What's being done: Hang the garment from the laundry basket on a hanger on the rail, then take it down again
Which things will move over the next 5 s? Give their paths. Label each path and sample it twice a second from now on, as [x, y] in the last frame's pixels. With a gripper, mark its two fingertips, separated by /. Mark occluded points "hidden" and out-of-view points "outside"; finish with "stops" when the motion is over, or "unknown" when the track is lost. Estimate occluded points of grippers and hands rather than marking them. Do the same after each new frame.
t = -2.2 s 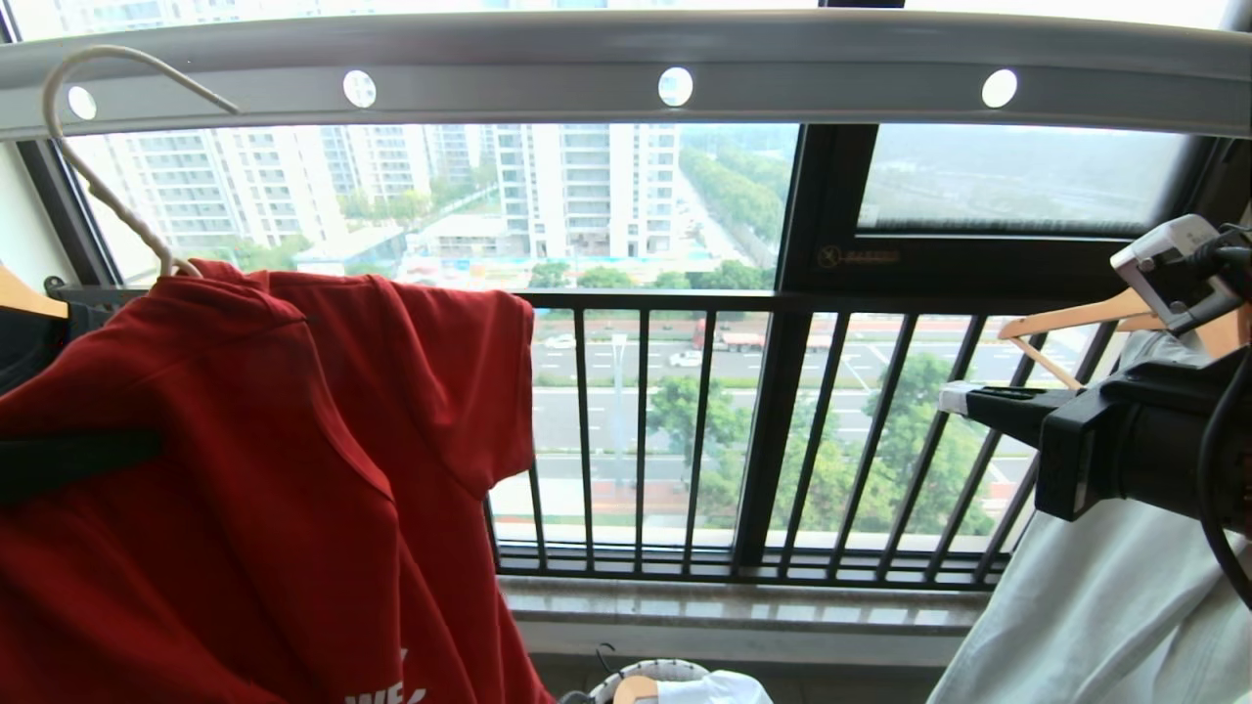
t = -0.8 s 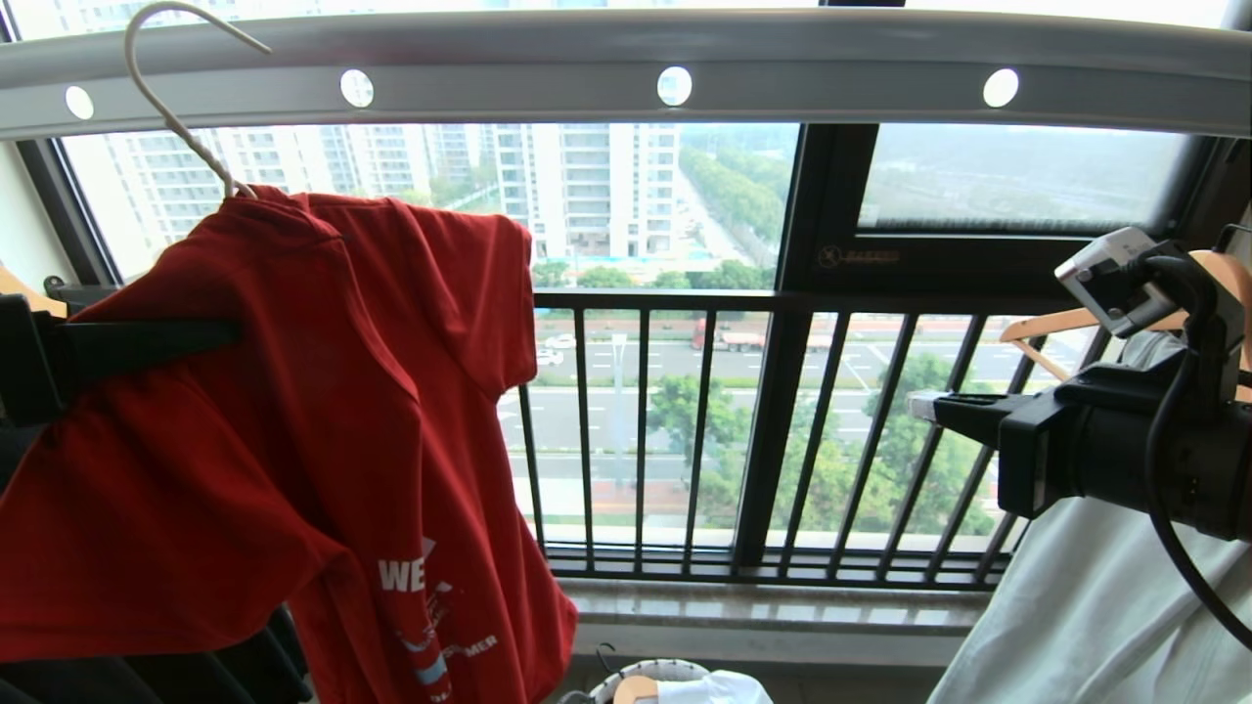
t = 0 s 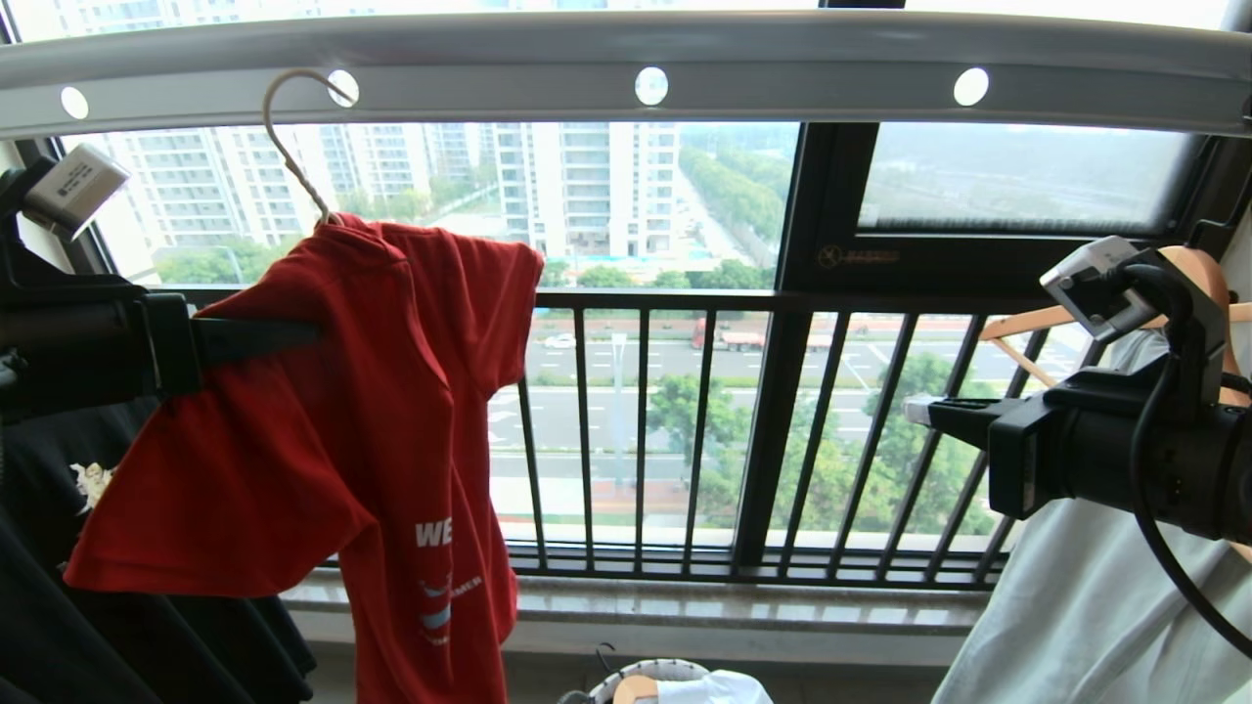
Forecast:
red T-shirt: [352, 450] [364, 450] [373, 452] [377, 459] [372, 479] [390, 479] [386, 477] [380, 475] [379, 470] [392, 468] [400, 472]
thin white wire hanger: [352, 231] [364, 239] [374, 247] [381, 252] [397, 264] [404, 266] [397, 263] [388, 260] [382, 258] [390, 259] [404, 263]
robot's left gripper: [308, 328]/[313, 327] [317, 319]/[322, 318] [338, 342]/[343, 342] [343, 346]/[354, 346] [301, 367]/[344, 370] [226, 452]/[285, 467] [147, 522]/[229, 527] [148, 587]/[238, 597] [163, 590]/[252, 604] [216, 586]/[249, 592] [214, 587]/[218, 587]
robot's right gripper: [912, 407]/[914, 406] [915, 406]/[916, 405] [917, 395]/[919, 394] [913, 392]/[915, 391] [918, 387]/[920, 387] [929, 378]/[931, 378] [931, 382]/[933, 381] [929, 388]/[930, 387] stops

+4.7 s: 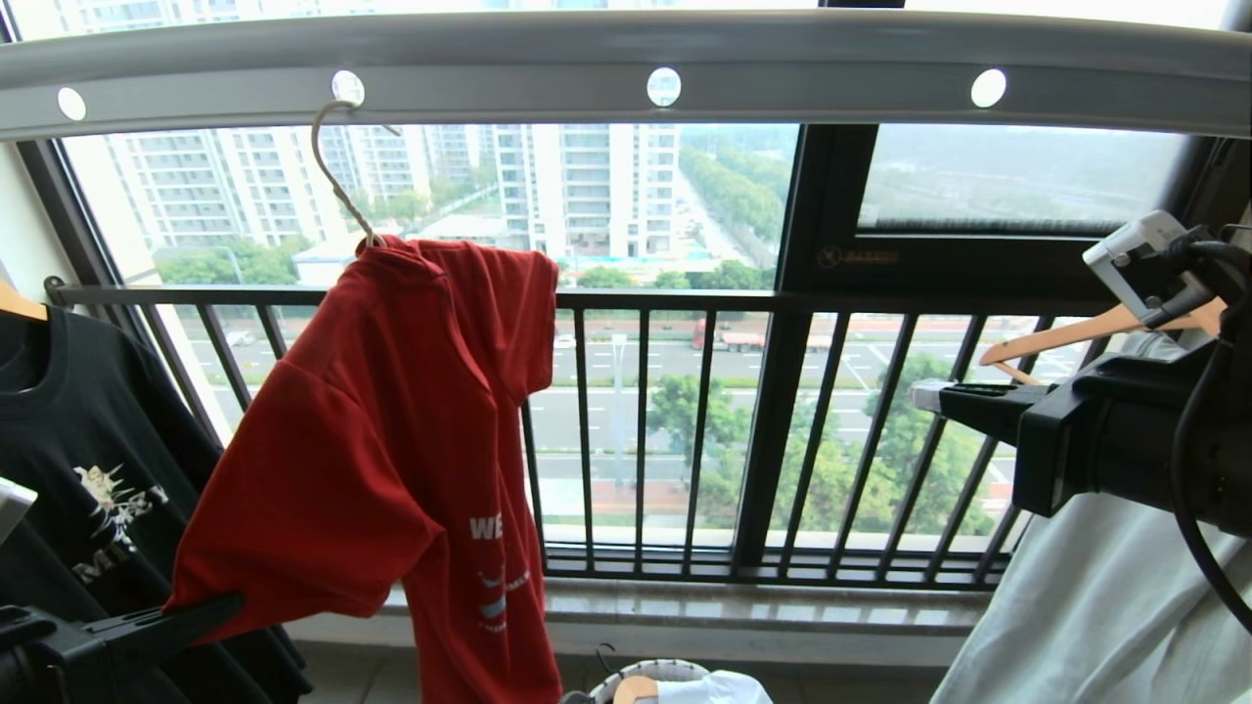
red T-shirt: [397, 469] [401, 473] [384, 486] [366, 499] [351, 508] [359, 502] [390, 481] [442, 457] [438, 452] [434, 447] [429, 444]
thin white wire hanger: [393, 260] [410, 264] [401, 265] [391, 265] [380, 266] [379, 266] [402, 266] [434, 260] [423, 257] [412, 253] [404, 251]
robot's left gripper: [231, 594]/[235, 595] [203, 587]/[207, 587] [193, 674]/[197, 674] [183, 698]/[188, 698] outside outside [193, 603]/[198, 602] [237, 520]/[241, 519] [279, 489]/[282, 488] [254, 513]/[257, 512] [247, 535]/[251, 534]
robot's right gripper: [919, 393]/[921, 392] [920, 391]/[922, 390] [926, 385]/[928, 384] [938, 377]/[940, 376] [940, 377]/[942, 376] [911, 408]/[912, 407] [899, 416]/[901, 415] [894, 418]/[896, 417] [885, 424]/[887, 423] stops

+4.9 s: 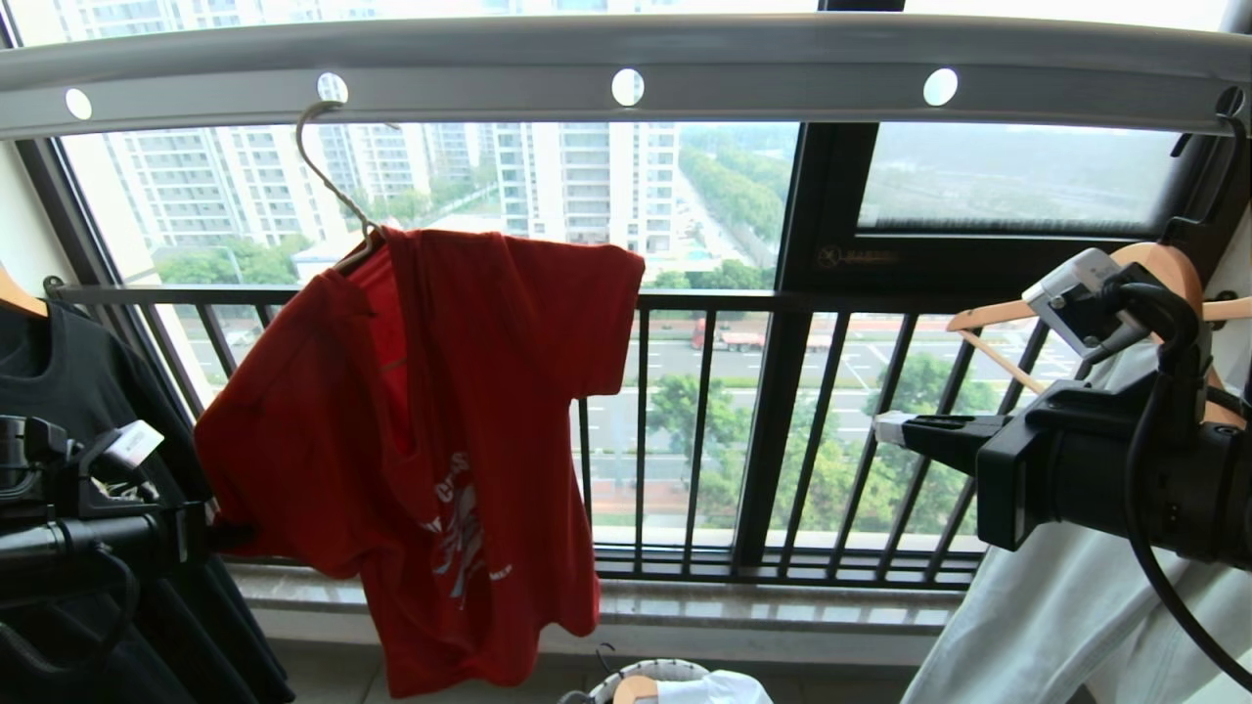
red T-shirt: [430, 442] [422, 454] [414, 466] [406, 478] [401, 488] [395, 498] [406, 502] [446, 496] [478, 492] [491, 490] [494, 489]
thin white wire hanger: [403, 250] [410, 257] [416, 264] [422, 270] [408, 268] [395, 265] [381, 264] [382, 264] [398, 264] stops
robot's left gripper: [251, 533]/[254, 532] [238, 543]/[241, 542] [214, 541]/[248, 530] [181, 560]/[243, 531] [133, 550]/[199, 518] [156, 476]/[159, 475] [202, 437]/[237, 430] [234, 396]/[326, 373] [278, 347]/[402, 312] [335, 326]/[458, 290] [332, 313]/[459, 281]

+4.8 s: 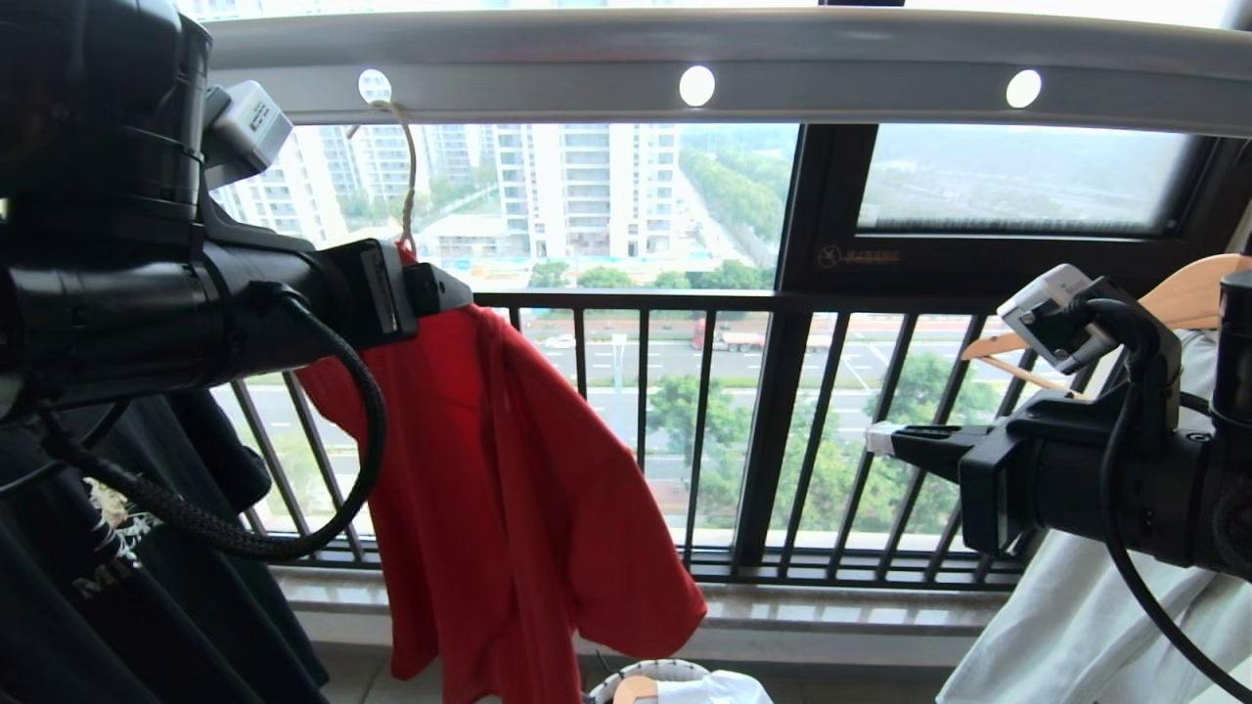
red T-shirt: [499, 489] [488, 489] [476, 489] [448, 491] [460, 496] [458, 499] [441, 498] [416, 492] [416, 487] [437, 480] [458, 473]
thin white wire hanger: [411, 266] [399, 265] [387, 264] [381, 264] [397, 265] [415, 265] [420, 264] [410, 265] [412, 265] [439, 261] [465, 256]
robot's left gripper: [342, 319]/[466, 288] [306, 307]/[436, 274] [295, 297]/[421, 264] [244, 301]/[379, 272] [183, 304]/[331, 277] [223, 338]/[369, 316] [257, 422]/[400, 412] [336, 393]/[428, 388] [345, 387]/[353, 386] [363, 387]/[370, 387] [401, 380]/[407, 381]
robot's right gripper: [875, 436]/[876, 435] [875, 436]/[876, 435] [876, 437]/[878, 436] [877, 437]/[879, 436] [874, 442]/[875, 441] [871, 445]/[872, 444] [870, 446]/[871, 445] [866, 450]/[868, 449] [864, 454]/[866, 452] [856, 460]/[857, 459] [832, 450]/[834, 449]

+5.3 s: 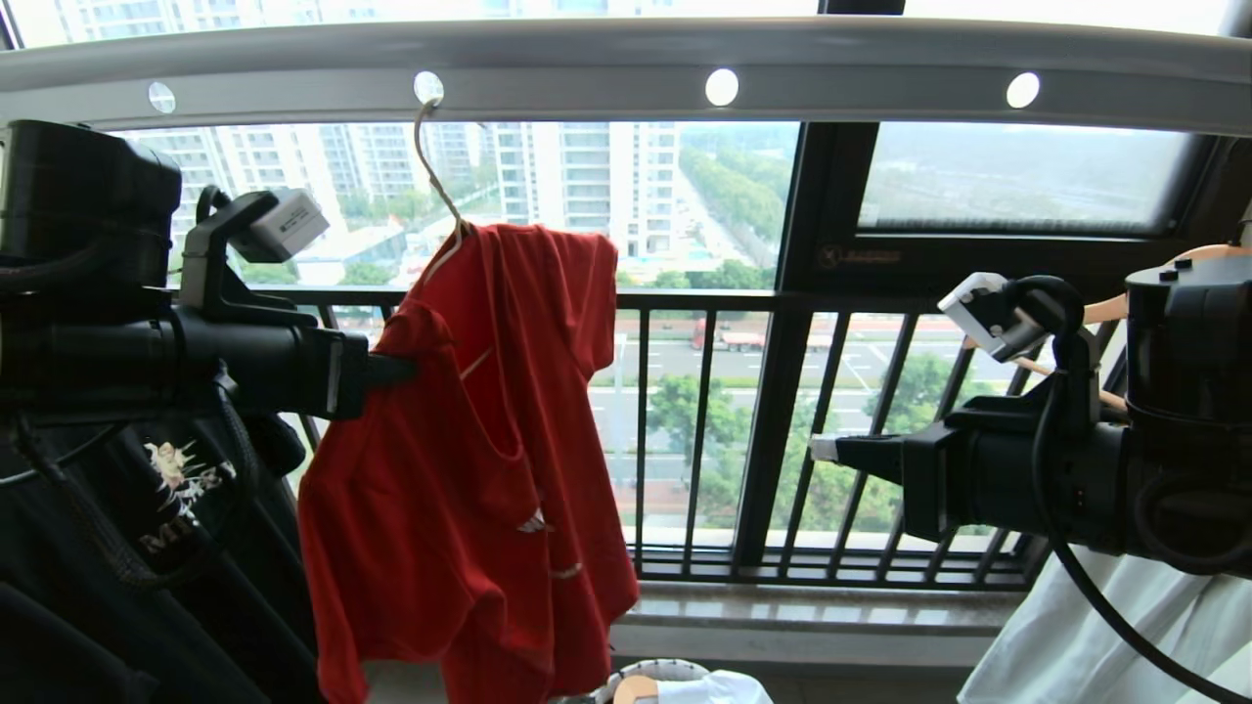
red T-shirt: [469, 469] [440, 461] [437, 464] [438, 469] [427, 470] [409, 473] [419, 473] [408, 473] [408, 475] [426, 482] [444, 489]
robot's left gripper: [407, 365]/[413, 366] [388, 344]/[393, 344] [386, 354]/[391, 354] [382, 352]/[387, 352] [383, 349]/[387, 350] [379, 346]/[383, 347] [380, 346]/[385, 347] [380, 346]/[385, 347] [378, 344]/[383, 345] [379, 348]/[384, 349] [384, 358]/[388, 359]
robot's right gripper: [821, 445]/[822, 444] [786, 403]/[788, 403] [663, 367]/[720, 360] [573, 337]/[657, 332] [517, 263]/[613, 265] [506, 265]/[601, 267] [477, 279]/[583, 277] [455, 299]/[565, 282] [506, 277]/[556, 268] [580, 232]/[582, 232] [625, 222]/[627, 222]

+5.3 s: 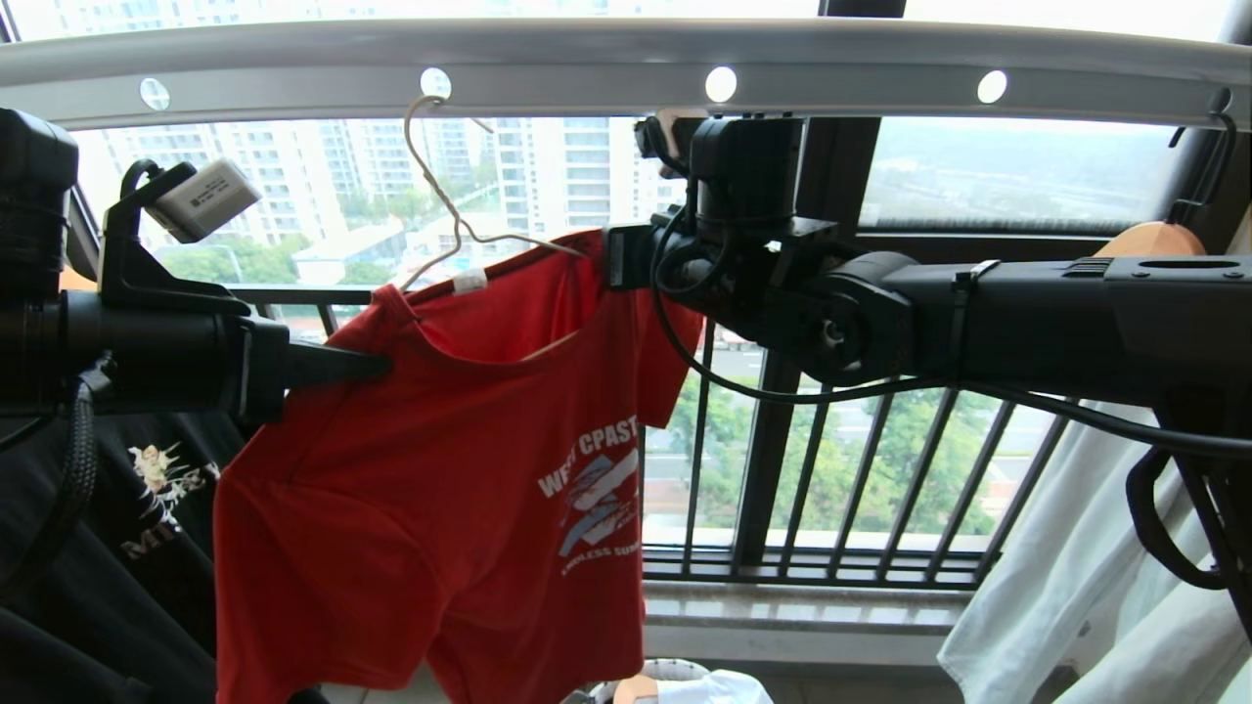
red T-shirt: [454, 493] [450, 494] [448, 495] [442, 493] [453, 493] [479, 470] [478, 460] [476, 466] [474, 472] [470, 475] [466, 479]
robot's left gripper: [383, 360]/[387, 362] [385, 359]/[389, 360] [386, 359]/[390, 360] [388, 361]/[392, 362] [395, 368]/[399, 369] [407, 383]/[411, 384] [408, 385]/[412, 386] [406, 382]/[410, 384] stops
robot's right gripper: [626, 230]/[628, 230] [608, 240]/[610, 240] [581, 253]/[622, 249] [553, 294]/[634, 283] [554, 337]/[608, 326] [582, 357]/[584, 356] [569, 305]/[571, 305] [546, 276]/[586, 269] [547, 298]/[622, 286] [589, 326]/[674, 309] [618, 332]/[697, 316]

